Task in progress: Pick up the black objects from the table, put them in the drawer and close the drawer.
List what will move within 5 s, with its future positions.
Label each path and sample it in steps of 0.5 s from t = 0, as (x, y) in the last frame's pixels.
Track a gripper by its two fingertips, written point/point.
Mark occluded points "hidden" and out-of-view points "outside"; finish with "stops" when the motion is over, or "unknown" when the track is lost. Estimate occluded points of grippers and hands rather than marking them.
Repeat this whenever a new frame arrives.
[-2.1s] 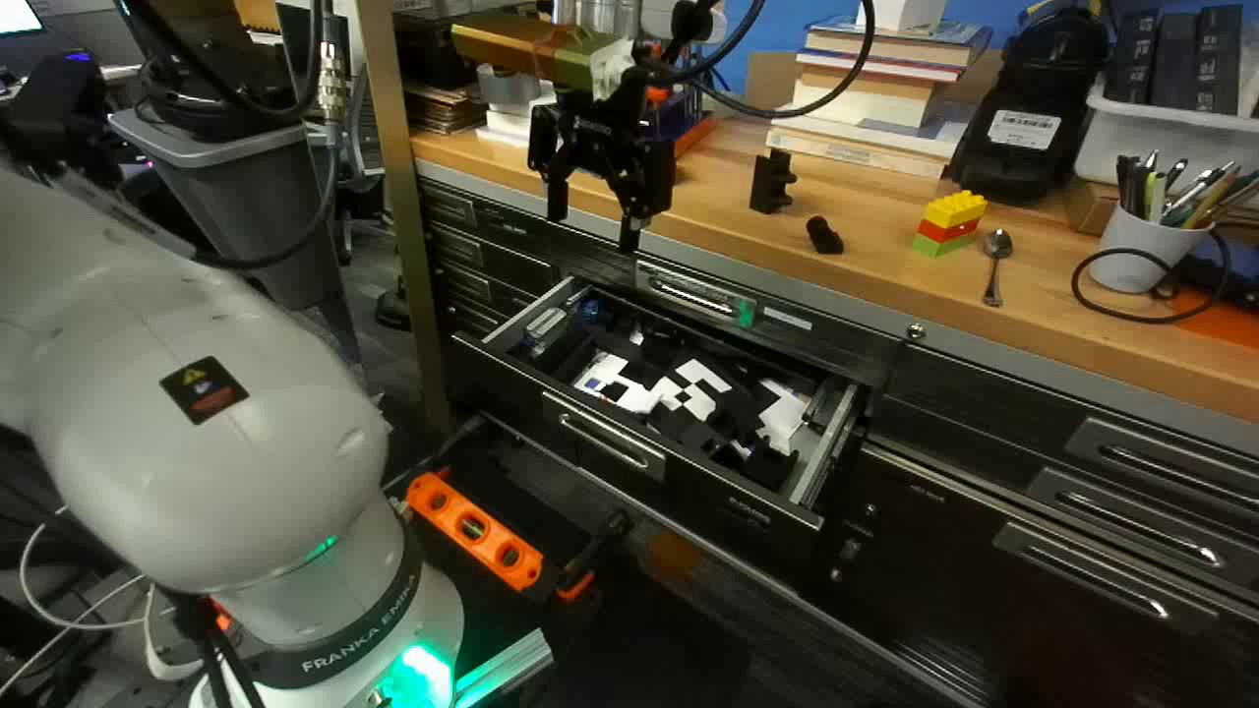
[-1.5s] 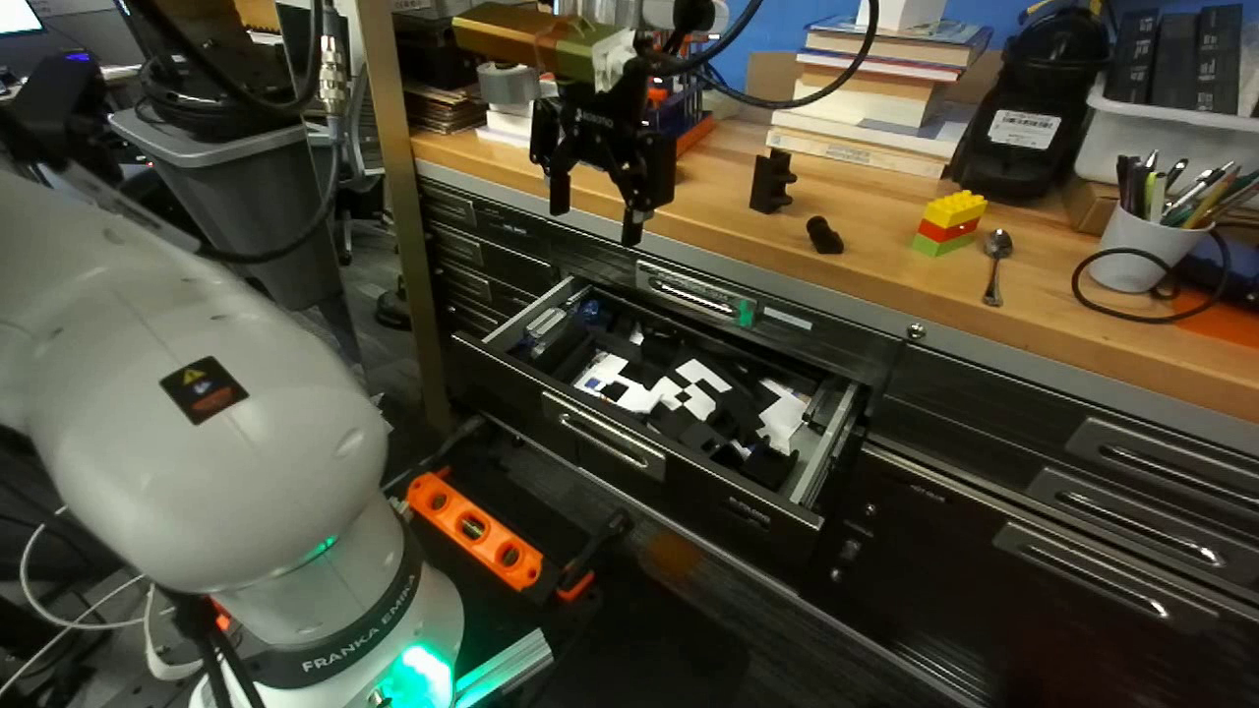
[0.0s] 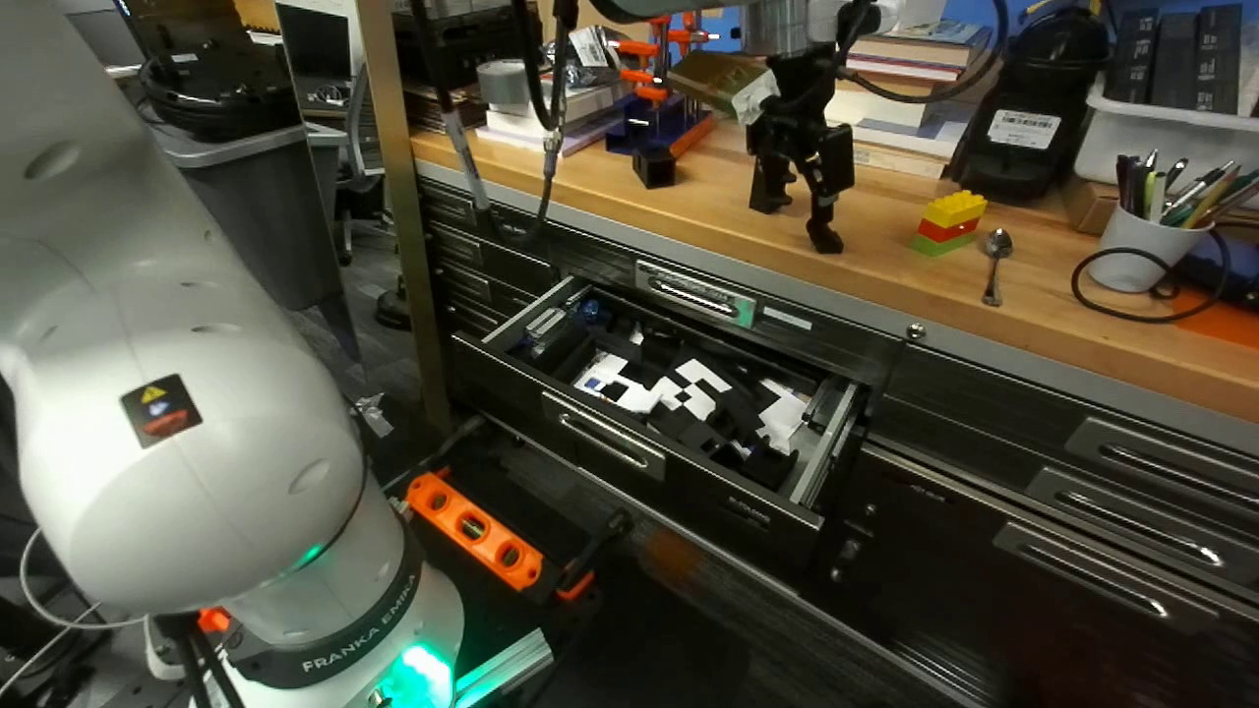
small black cylindrical part: (824, 236) (824, 236) (824, 236) (824, 236) (826, 238) (830, 244) (771, 241) (681, 272) (625, 330) (614, 371) (615, 384)
gripper: (823, 221)/(776, 195) (816, 225)/(780, 199) (831, 249)/(799, 218) (841, 260)/(812, 223) (844, 269)/(821, 240) (845, 261)/(830, 243) (800, 257)/(783, 242) (678, 282)/(663, 268) (638, 343)/(625, 325) (624, 388)/(613, 368) (627, 394)/(616, 371)

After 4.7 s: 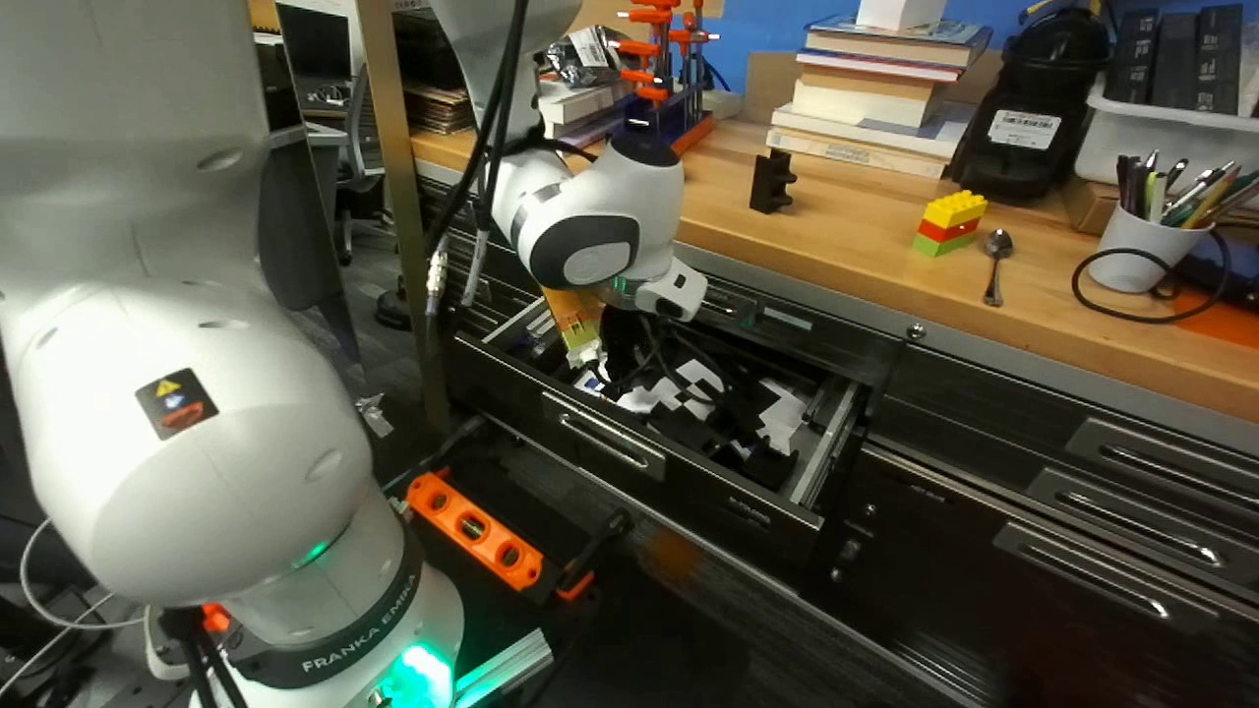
gripper: (624, 390)/(613, 369) (631, 402)/(614, 368) (668, 396)/(639, 355) (756, 311)/(713, 280) (814, 228)/(759, 206) (811, 179)/(752, 157) (818, 168)/(758, 148) (823, 179)/(764, 159) (832, 182)/(772, 164) (833, 187)/(775, 170) (814, 193)/(790, 186)

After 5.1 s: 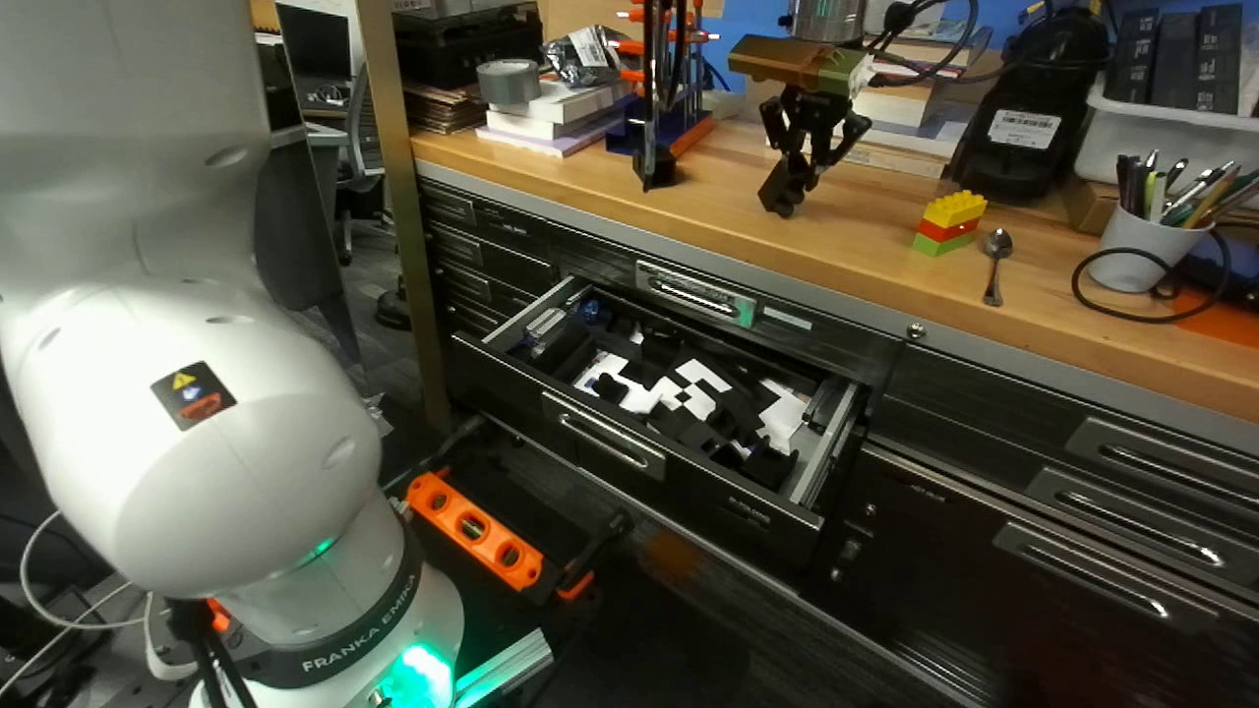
black notched block: (787, 185) (791, 183) (775, 189) (712, 215) (685, 274) (661, 337) (649, 367) stops
gripper: (812, 189)/(794, 184) (812, 180)/(799, 176) (791, 187)/(779, 182) (725, 209)/(714, 202) (680, 267)/(670, 259) (649, 321)/(641, 312) (648, 337)/(640, 327) (670, 319)/(662, 311) (740, 240)/(703, 222) (766, 159)/(699, 146) (744, 150)/(680, 149)

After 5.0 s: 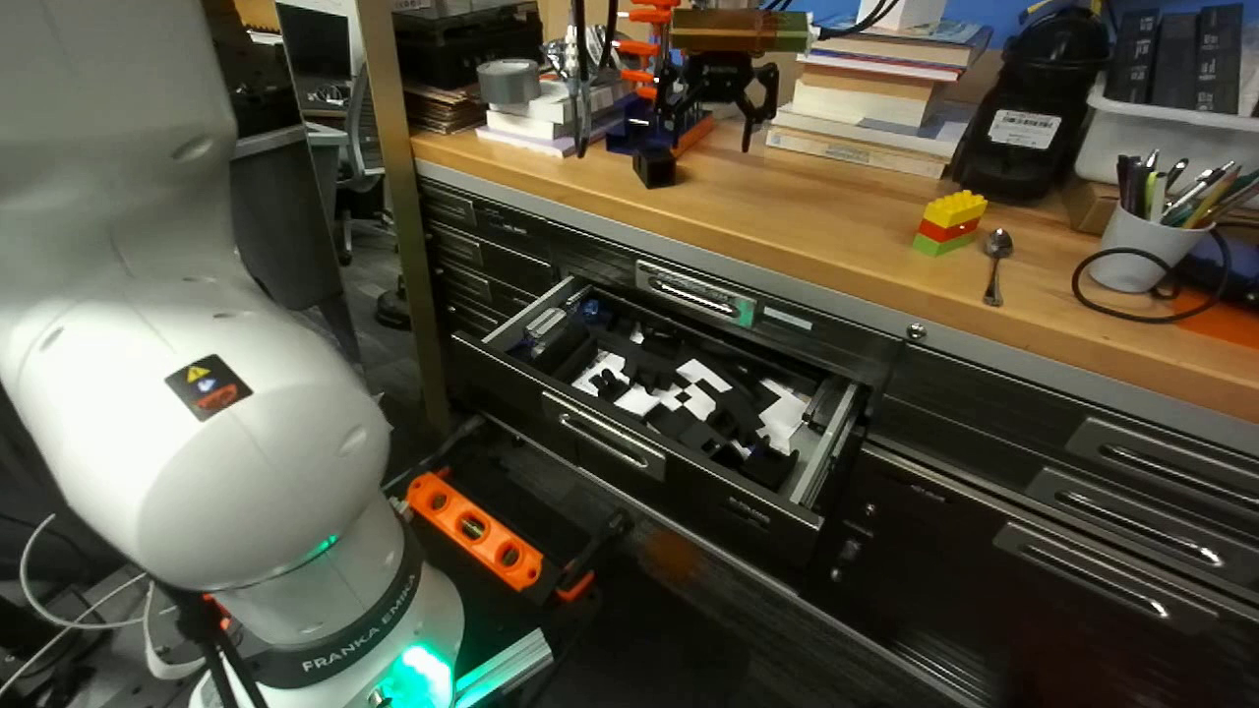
black hollow cube: (655, 167) (655, 167) (655, 167) (655, 167) (655, 167) (653, 167) (653, 166) (655, 174) (641, 205) (628, 235) (639, 286)
gripper: (744, 150)/(680, 149) (721, 139)/(666, 146) (699, 139)/(650, 148) (684, 144)/(633, 143) (682, 162)/(629, 158) (672, 172)/(624, 169) (663, 179)/(635, 178) (682, 170)/(651, 168) (682, 172)/(649, 169) (652, 231)/(622, 225) (644, 310)/(619, 299)

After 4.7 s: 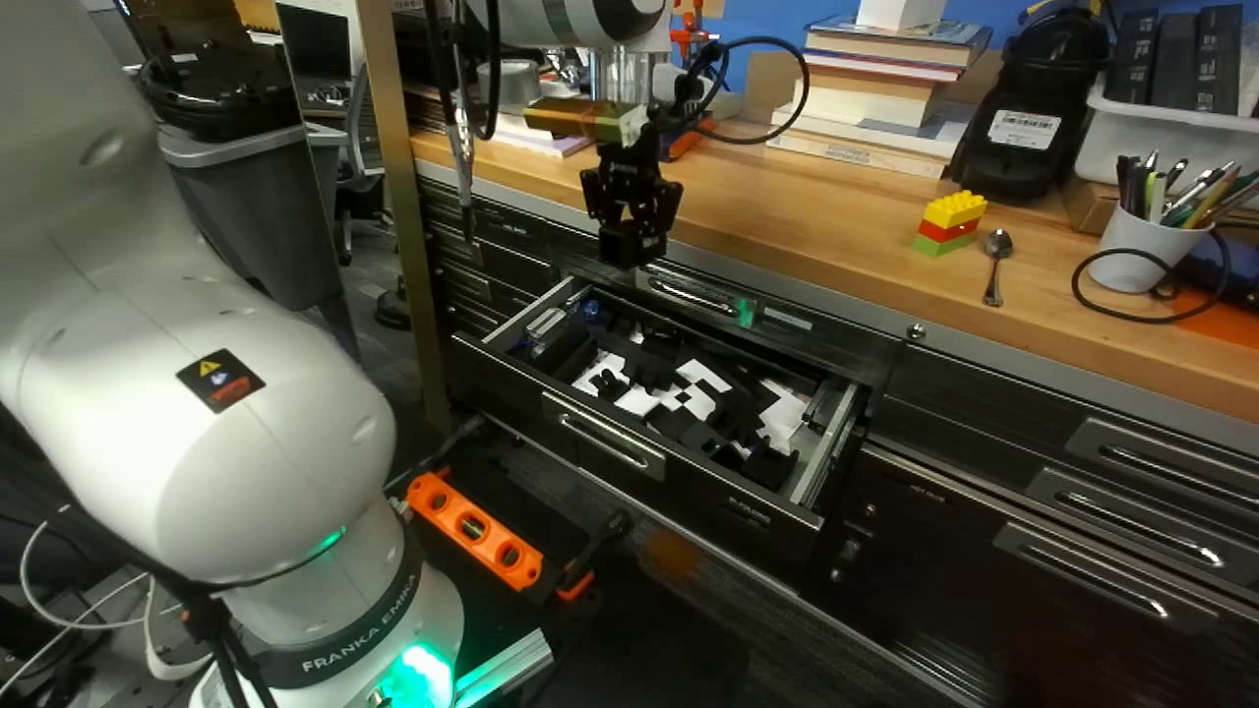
black hollow cube: (624, 246) (647, 307) (670, 368) (686, 387) (684, 388) (683, 389) (683, 389) (683, 389) (683, 389) (685, 387) (691, 381)
gripper: (645, 262)/(617, 254) (654, 331)/(630, 318) (689, 386)/(669, 367) (701, 400)/(680, 382) (702, 390)/(678, 374) (704, 390)/(664, 364) (708, 395)/(662, 363) (689, 381)/(657, 348) (629, 425)/(622, 390) (620, 448)/(628, 406) (639, 449)/(653, 403)

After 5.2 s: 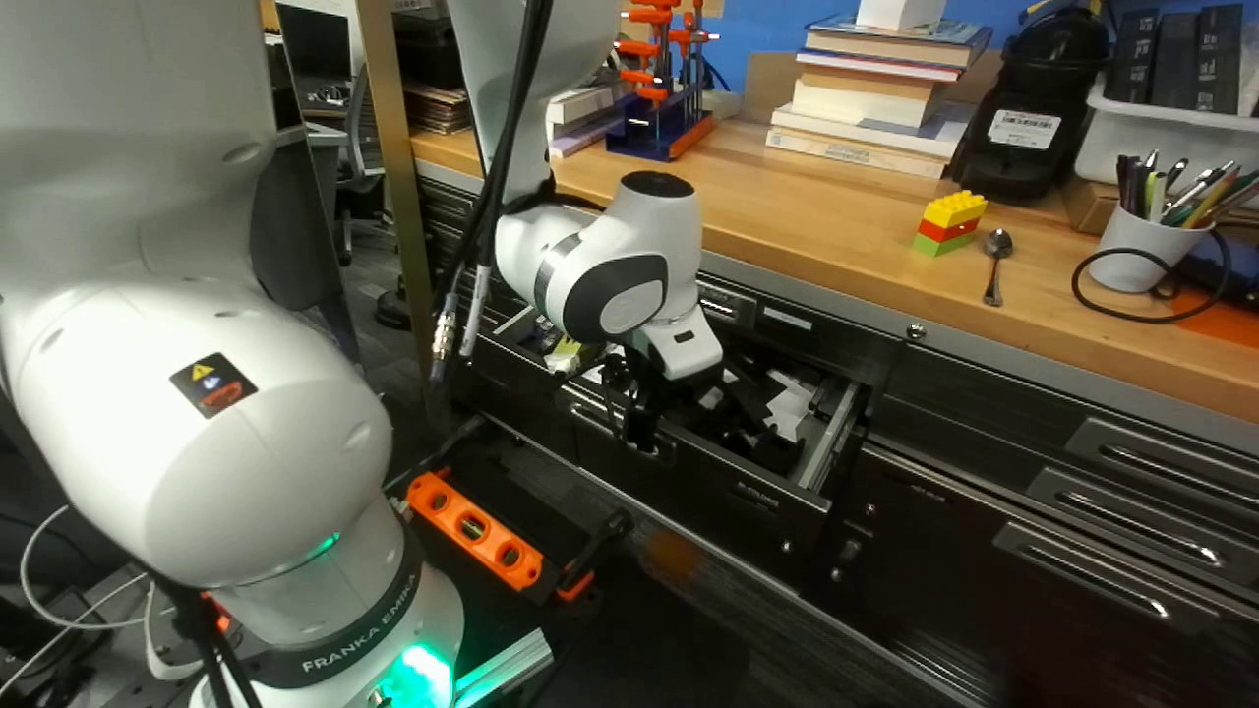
black hollow cube: (696, 376) hidden hidden hidden (724, 340) (724, 340) (724, 340) hidden hidden hidden hidden
black drawer with metal handle: (671, 397) (680, 386) (692, 372) (692, 372) (692, 372) (692, 372) (692, 372) (693, 371) (696, 368) (704, 361) (710, 356)
gripper: (645, 448)/(662, 401) (672, 434)/(680, 385) (712, 401)/(708, 353) (711, 413)/(702, 370) (720, 384)/(707, 350) (649, 398)/(647, 372) (634, 433)/(639, 404) (650, 470)/(658, 435) (692, 475)/(691, 436) (733, 452)/(723, 413) (736, 453)/(722, 413)

